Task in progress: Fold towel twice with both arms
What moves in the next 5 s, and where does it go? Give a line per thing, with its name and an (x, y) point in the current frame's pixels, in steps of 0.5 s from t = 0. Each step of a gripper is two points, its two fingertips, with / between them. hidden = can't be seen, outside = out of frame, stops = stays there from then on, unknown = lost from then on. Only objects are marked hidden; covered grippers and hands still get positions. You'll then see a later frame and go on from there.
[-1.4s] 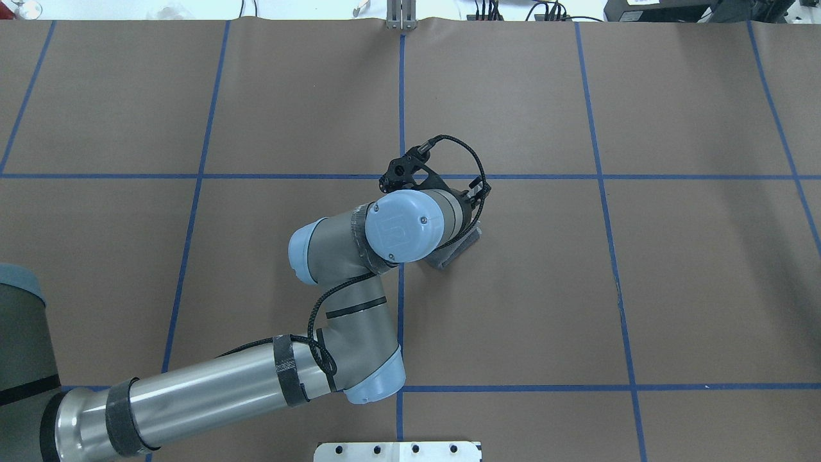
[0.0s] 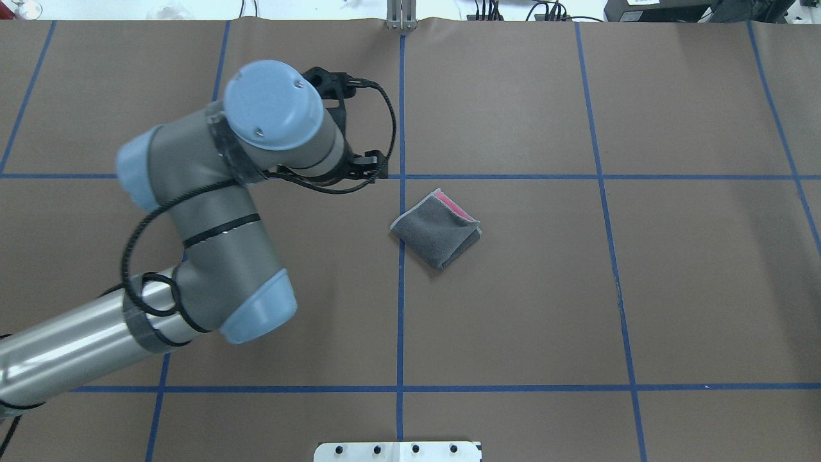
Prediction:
robot's left gripper: (317, 178)/(370, 177) (152, 154)/(209, 168) outside/(26, 158) outside outside outside stops

